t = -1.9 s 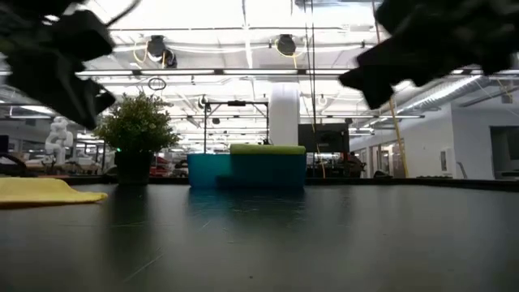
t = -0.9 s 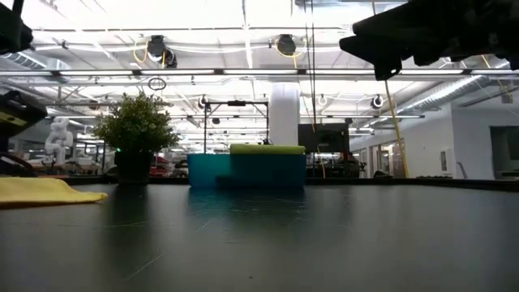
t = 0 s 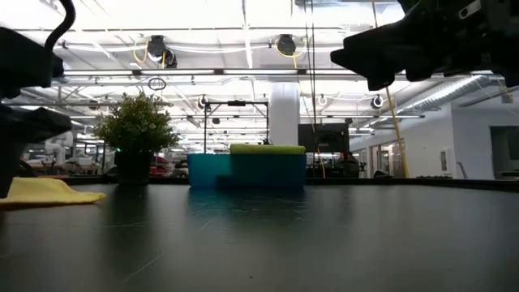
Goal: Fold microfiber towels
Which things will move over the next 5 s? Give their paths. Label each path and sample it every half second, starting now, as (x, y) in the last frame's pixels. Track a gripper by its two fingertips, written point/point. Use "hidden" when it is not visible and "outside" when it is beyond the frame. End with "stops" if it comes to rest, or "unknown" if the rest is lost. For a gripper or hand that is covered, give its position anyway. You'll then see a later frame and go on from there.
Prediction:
yellow microfiber towel: (32, 192) (43, 172) (71, 142) (76, 137) (81, 134) (109, 170) (109, 175) (109, 177) (107, 178) stops
left gripper: (0, 197)/(3, 197) (28, 149)/(30, 148) (76, 107)/(81, 104) (87, 99)/(92, 96) (92, 94)/(97, 91) (28, 97)/(49, 100) (53, 148)/(71, 148) (59, 171)/(76, 170) (51, 175)/(69, 174) (44, 179)/(63, 178) (42, 181)/(60, 180)
right gripper: (331, 54)/(332, 60) (284, 53)/(281, 65) (211, 77)/(213, 85) (188, 97)/(190, 105) (187, 93)/(190, 101) (255, 102)/(259, 109) (265, 122)/(269, 129) (268, 129)/(272, 136) (267, 128)/(271, 135) (266, 128)/(270, 135) (264, 125)/(268, 133)

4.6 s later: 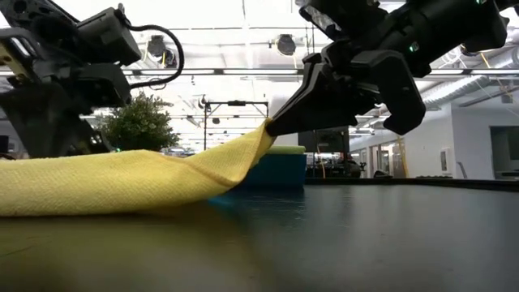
yellow microfiber towel: (105, 178) (104, 178) (104, 179) (104, 179) (105, 180) (135, 171) (173, 164) (145, 168) (142, 166) (134, 166) (113, 165)
left gripper: (42, 180)/(62, 178) (42, 182)/(60, 180) (12, 185)/(34, 183) (10, 187)/(19, 185) (2, 164)/(10, 164) (58, 109)/(64, 107) (105, 69)/(110, 65) (122, 99)/(128, 93) (131, 88)/(137, 82) (107, 89)/(113, 83) (30, 64)/(33, 59)
right gripper: (266, 127)/(270, 135) (264, 125)/(268, 133) (264, 124)/(268, 131) (264, 124)/(268, 131) (264, 124)/(268, 132) (281, 93)/(284, 100) (282, 46)/(285, 55) (244, 20)/(247, 37) (221, 48)/(228, 63) (218, 23)/(223, 45) (208, 42)/(210, 67)

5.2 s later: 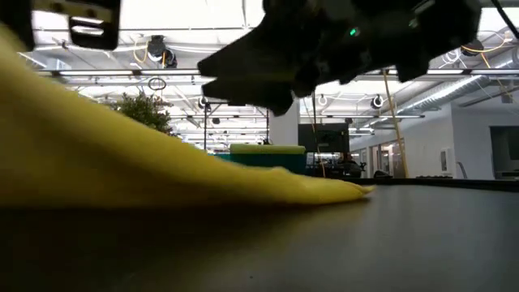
yellow microfiber towel: (109, 166) (126, 178) (127, 178) (127, 178) (127, 179) (127, 179) (125, 184) (124, 190) (128, 190) (133, 189) (134, 189)
left gripper: (0, 53)/(2, 49) (81, 125)/(87, 121) (87, 124)/(93, 120) (91, 122)/(97, 118) (91, 123)/(96, 119) (90, 124)/(95, 120) (54, 134)/(60, 130) (7, 146)/(18, 144) (4, 146)/(26, 146) (1, 146)/(33, 148) (68, 157)/(106, 159)
right gripper: (199, 67)/(203, 89) (184, 93)/(191, 112) (184, 94)/(191, 113) (184, 95)/(191, 114) (184, 94)/(191, 114) (186, 92)/(191, 116) (152, 106)/(160, 131) (116, 136)/(131, 155) (143, 158)/(155, 169) (170, 180)/(179, 184) (175, 185)/(183, 187)

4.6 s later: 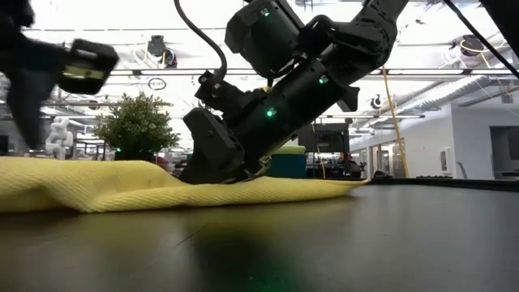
yellow microfiber towel: (134, 189) (134, 189) (127, 192) (126, 194) (127, 192) (130, 188) (134, 204) stops
left gripper: (0, 146)/(35, 148) (84, 160)/(124, 162) (43, 175)/(88, 176) outside outside (8, 154)/(55, 150) outside outside (30, 111)/(61, 110) (45, 63)/(70, 65) (53, 64)/(75, 67)
right gripper: (175, 185)/(183, 187) (175, 185)/(183, 187) (174, 187)/(182, 188) (171, 189)/(180, 190) (170, 190)/(178, 191) (170, 190)/(178, 191) (169, 191)/(178, 191) (169, 191)/(178, 191) (168, 183)/(179, 184) (161, 145)/(180, 150) (155, 132)/(174, 139)

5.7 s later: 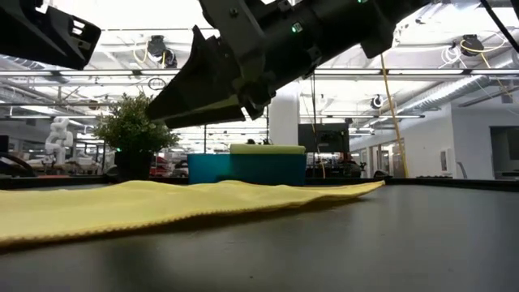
left gripper: (63, 66)/(82, 69) (66, 68)/(86, 70) (66, 64)/(86, 67) (64, 54)/(85, 58) (58, 46)/(81, 50) (54, 44)/(78, 49) (50, 46)/(75, 51) outside outside (0, 130)/(44, 132) (0, 137)/(37, 138)
right gripper: (146, 114)/(166, 124) (136, 97)/(159, 111) (133, 90)/(157, 107) (129, 72)/(154, 92) (124, 51)/(151, 73) (110, 55)/(142, 77) (106, 56)/(138, 78) (114, 74)/(145, 94) (120, 87)/(149, 104) (122, 91)/(151, 107) (122, 92)/(151, 108)

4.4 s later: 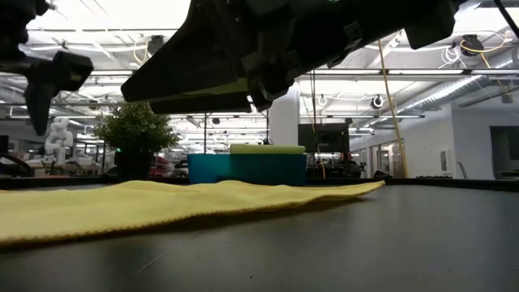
yellow microfiber towel: (136, 204) (136, 204) (136, 204) (136, 204) (136, 204) (136, 204) (138, 204) (142, 198) (145, 186) (139, 181) (134, 183)
left gripper: (0, 134)/(41, 135) (0, 127)/(46, 129) (0, 174)/(0, 174) (0, 182)/(0, 182) outside outside outside outside outside outside outside
right gripper: (122, 91)/(151, 107) (122, 92)/(152, 108) (121, 90)/(151, 107) (121, 90)/(151, 107) (35, 139)/(49, 155) (0, 202)/(3, 204) (0, 236)/(0, 228) (0, 208)/(0, 204) (0, 156)/(0, 159) (0, 131)/(0, 135) (0, 126)/(0, 130)

